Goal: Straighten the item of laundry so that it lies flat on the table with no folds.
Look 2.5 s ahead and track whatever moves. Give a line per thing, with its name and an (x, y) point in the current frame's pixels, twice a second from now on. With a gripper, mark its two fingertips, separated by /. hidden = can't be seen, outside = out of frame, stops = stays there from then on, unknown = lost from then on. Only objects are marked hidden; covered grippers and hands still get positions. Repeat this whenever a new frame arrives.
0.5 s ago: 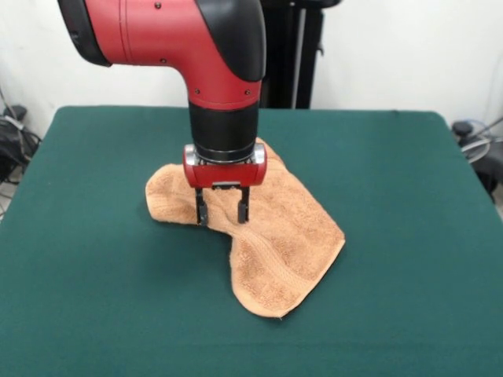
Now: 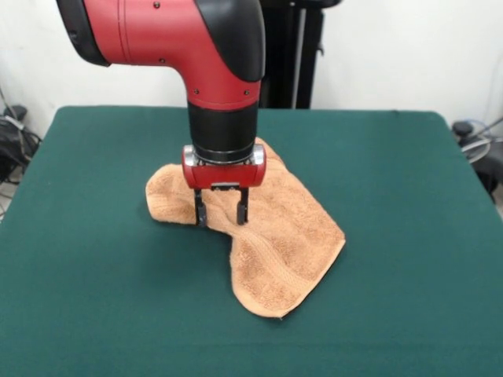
gripper: (240, 223)/(211, 224) (239, 225)/(209, 226) (233, 226)/(223, 227) (230, 226)/(230, 226) (231, 226)/(231, 226) (239, 219)/(239, 219)

